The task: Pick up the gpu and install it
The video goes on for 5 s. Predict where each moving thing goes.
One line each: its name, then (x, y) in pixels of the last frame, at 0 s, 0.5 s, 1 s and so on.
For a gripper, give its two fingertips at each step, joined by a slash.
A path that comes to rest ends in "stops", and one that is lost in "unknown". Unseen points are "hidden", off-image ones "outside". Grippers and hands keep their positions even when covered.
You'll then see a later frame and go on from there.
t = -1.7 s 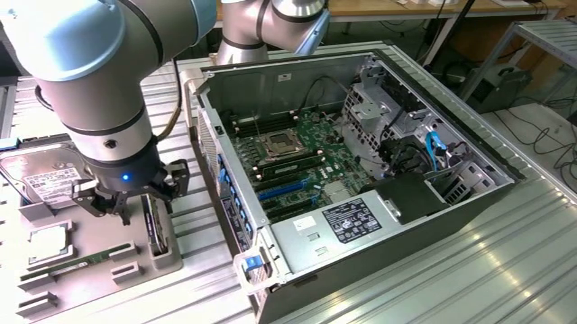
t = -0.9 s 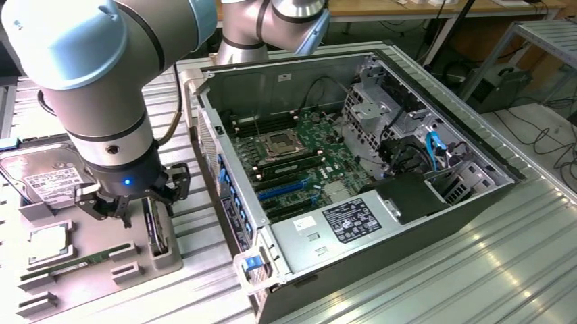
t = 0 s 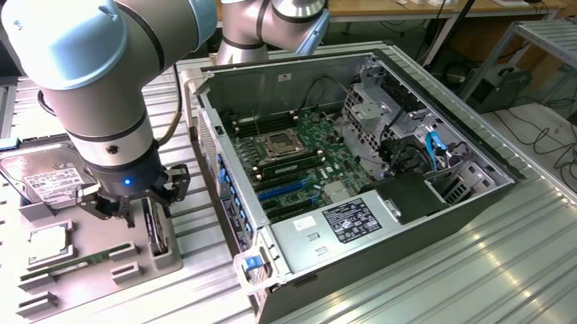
gripper: (166, 213)/(134, 222) (164, 215)/(138, 222) (164, 215)/(138, 222) (164, 215)/(138, 221) (164, 214)/(138, 222) (164, 214)/(138, 222) (162, 215)/(142, 221) (159, 216)/(145, 220) stops

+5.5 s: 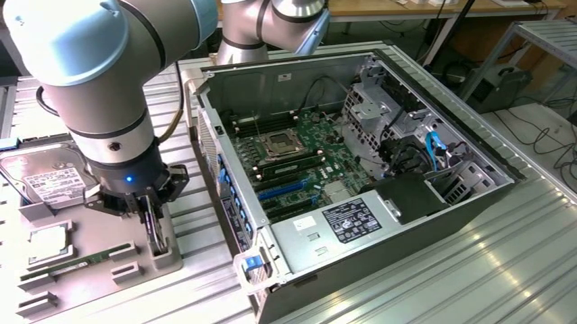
graphics card: (153, 221) (153, 219) (152, 218) (151, 217) (151, 216) (151, 216) (150, 213) (148, 209) (146, 205) (145, 201) (143, 198)
gripper: (157, 215)/(146, 219) (157, 214)/(145, 217) (157, 213)/(145, 216) (156, 212)/(144, 215) (156, 212)/(144, 215) (156, 211)/(144, 214) (156, 210)/(144, 214) (156, 210)/(143, 213) (155, 207)/(142, 211) (153, 203)/(140, 207) (150, 195)/(137, 199)

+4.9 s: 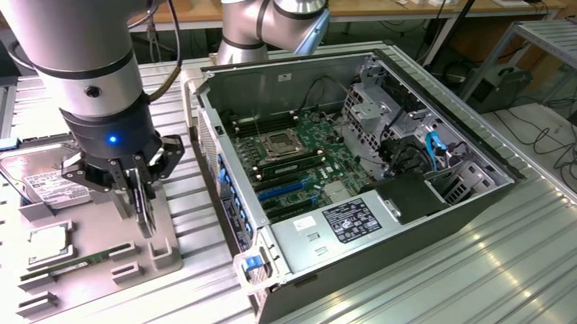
graphics card: (143, 198) (143, 197) (142, 195) (142, 194) (141, 192) (140, 190) (139, 188) (139, 186) (138, 184) (137, 181) (136, 178)
gripper: (151, 197)/(138, 200) (150, 194)/(137, 197) (150, 193)/(136, 196) (149, 192)/(136, 195) (149, 190)/(135, 194) (148, 189)/(135, 193) (148, 188)/(134, 192) (147, 186)/(133, 189) (146, 183)/(132, 187) (145, 181)/(131, 184) (144, 177)/(130, 181)

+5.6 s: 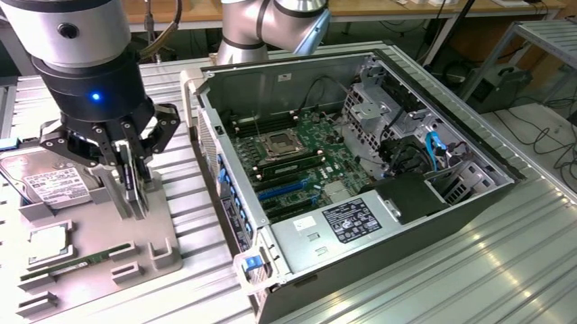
graphics card: (134, 174) (133, 171) (132, 168) (131, 165) (130, 162) (129, 158) (127, 154) (126, 150) (125, 147) (123, 142) (121, 138)
gripper: (143, 175)/(129, 178) (143, 172)/(128, 175) (142, 169)/(127, 173) (141, 166)/(126, 170) (141, 164)/(125, 167) (139, 159)/(123, 163) (137, 154)/(121, 158) (136, 151)/(120, 155) (136, 150)/(119, 154) (135, 148)/(118, 151) (134, 144)/(117, 148)

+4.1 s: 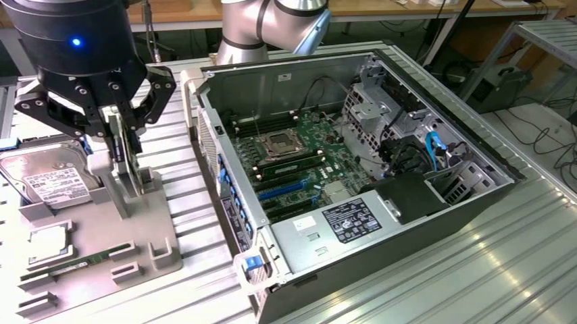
graphics card: (124, 146) (123, 141) (121, 137) (119, 132) (118, 128) (116, 124) (115, 121) (114, 117) stops
gripper: (136, 150)/(119, 153) (135, 147)/(118, 150) (134, 143)/(117, 147) (132, 140)/(115, 143) (131, 136)/(113, 139) (129, 132)/(112, 135) (128, 128)/(110, 132) (127, 124)/(108, 127) stops

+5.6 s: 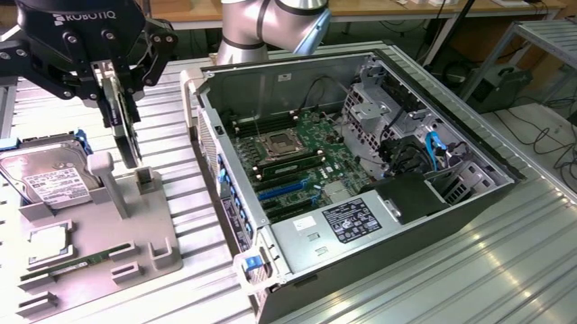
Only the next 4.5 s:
graphics card: (121, 114) (126, 114) (130, 113) (134, 112) (139, 112) (144, 111) (149, 110) (155, 110) (160, 109) (164, 108)
gripper: (133, 120)/(114, 123) (138, 119)/(120, 123) (141, 118)/(123, 122) (145, 118)/(128, 121) (149, 117)/(131, 121) (153, 116)/(136, 120) (158, 115)/(141, 119) (163, 115)/(146, 118) (169, 114)/(152, 117) (172, 113)/(156, 116)

